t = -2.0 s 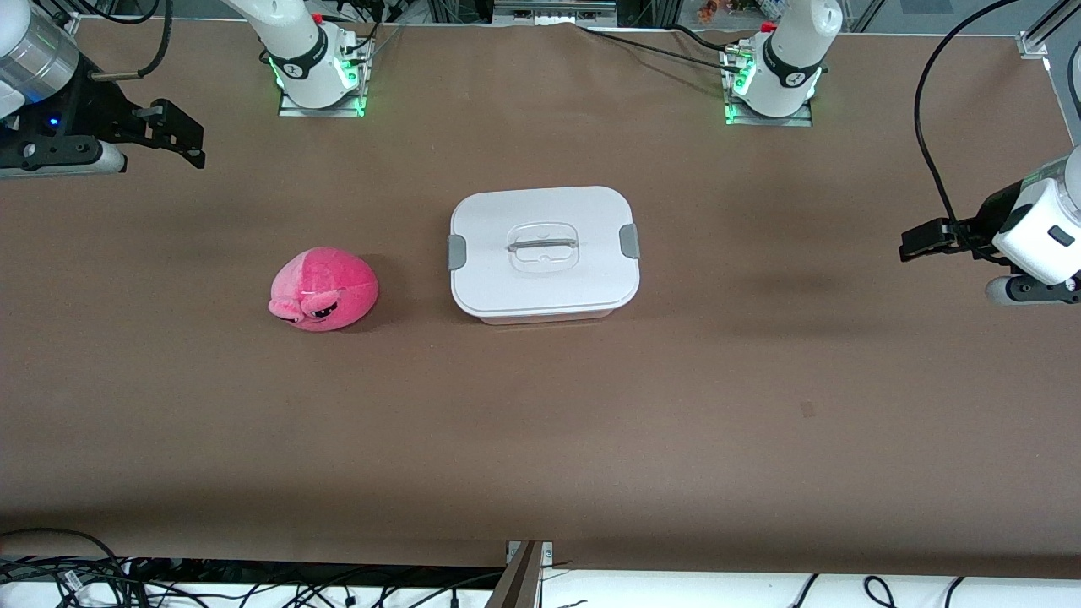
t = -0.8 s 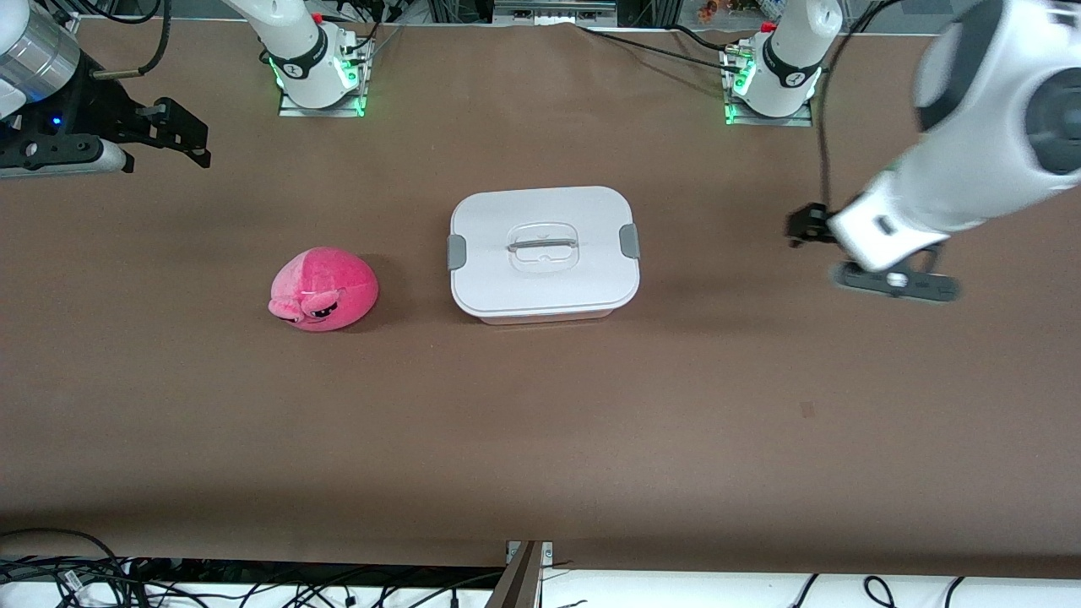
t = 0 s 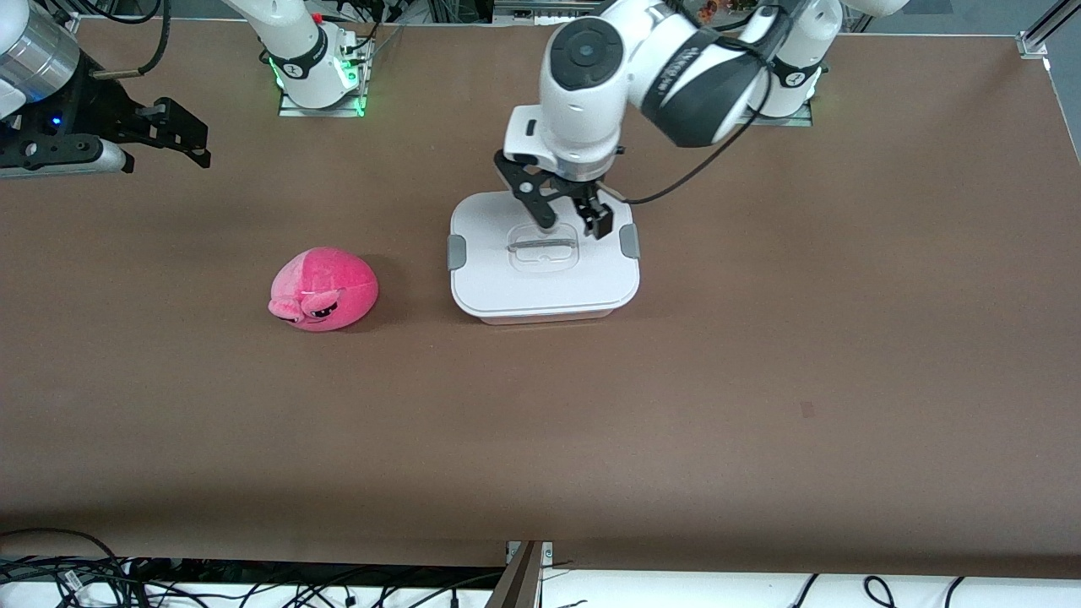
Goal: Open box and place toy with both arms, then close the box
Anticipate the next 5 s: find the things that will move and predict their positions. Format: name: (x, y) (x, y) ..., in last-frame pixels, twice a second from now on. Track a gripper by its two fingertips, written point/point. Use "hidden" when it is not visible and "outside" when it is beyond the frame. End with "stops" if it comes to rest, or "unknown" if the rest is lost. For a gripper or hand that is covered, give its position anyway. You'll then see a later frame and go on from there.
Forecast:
white box lid with grey latches: (544, 252) (544, 252) (544, 252) (544, 252) (544, 251) (558, 251) (646, 282) (786, 327) (902, 336) (916, 338) (914, 337)
robot's left gripper: (558, 186)/(591, 229) (544, 214)/(555, 260) (546, 220)/(554, 263) (547, 232)/(551, 257) (545, 240)/(545, 243) (547, 229)/(547, 232) (640, 277)/(642, 281) (805, 322)/(807, 327) (922, 332)/(923, 336) (935, 331)/(936, 335) (931, 330)/(932, 335)
robot's right gripper: (135, 166)/(205, 162) (135, 166)/(205, 162) (134, 169)/(204, 165) (138, 170)/(208, 165) (135, 169)/(205, 164) (128, 166)/(199, 161) (121, 164)/(194, 160) (140, 176)/(212, 171) (212, 236)/(272, 230) (254, 248)/(306, 243) (274, 271)/(323, 265)

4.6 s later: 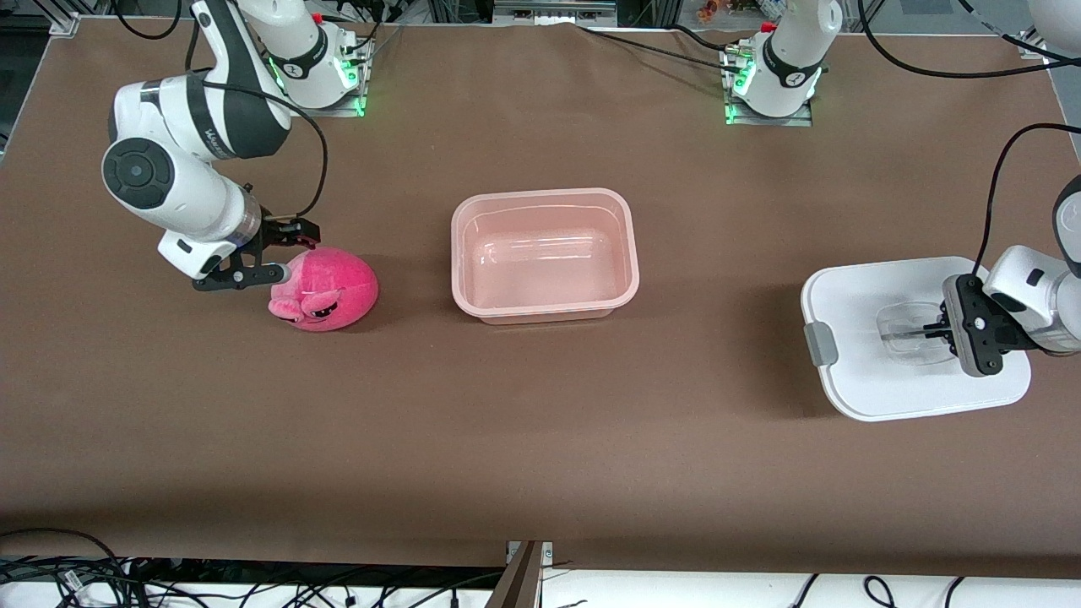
white box lid with grey latches: (915, 338) (914, 337) (912, 337) (910, 336) (908, 336) (907, 336) (905, 334) (905, 334) (905, 334) (895, 333) (825, 322)
pink plush toy: (324, 289) (323, 292) (322, 296) (324, 298) (354, 283) (448, 238) (505, 228) (512, 253) (516, 263) (532, 268) (544, 267)
robot's left gripper: (933, 331)/(934, 335) (930, 330)/(932, 334) (930, 330)/(931, 334) (926, 330)/(927, 334) (925, 330)/(926, 334) (922, 329)/(923, 333) (921, 328)/(922, 333) (921, 328)/(922, 332) (921, 328)/(922, 332) (922, 328)/(923, 332) (895, 328)/(895, 333)
robot's right gripper: (257, 250)/(309, 245) (278, 273)/(326, 267) (299, 278)/(315, 275) (302, 285)/(304, 285) (327, 269)/(329, 267) (443, 209)/(444, 207) (494, 209)/(494, 207) (504, 231)/(504, 229) (508, 247)/(509, 245) (534, 263)/(538, 242) (532, 274)/(545, 229)

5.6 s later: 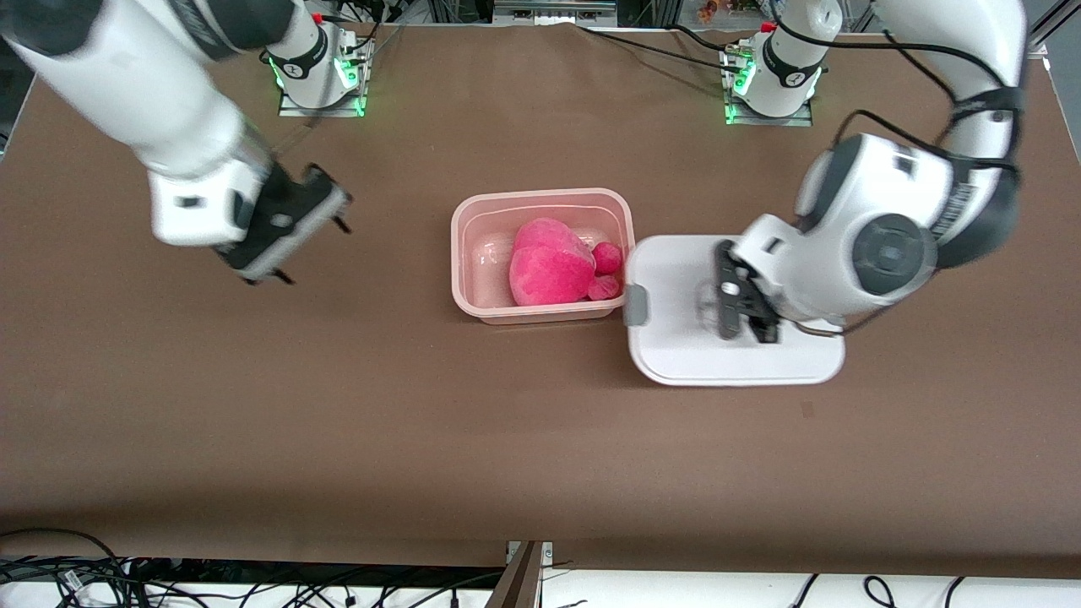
white box lid with grey latches: (735, 309) (610, 267) (555, 252) (546, 248) stops
robot's left gripper: (741, 302)/(741, 306) (606, 253)/(607, 257) (555, 244)/(556, 248) (545, 236)/(546, 240) (545, 239)/(546, 242) (545, 243)/(546, 246) (545, 245)/(546, 249) (552, 245)/(558, 272) (644, 303)/(674, 351) (778, 359)/(824, 401) (907, 326)/(974, 346)
robot's right gripper: (286, 277)/(340, 232) (143, 187)/(215, 163) (106, 170)/(177, 165) (99, 174)/(172, 170) (116, 185)/(186, 181) stops

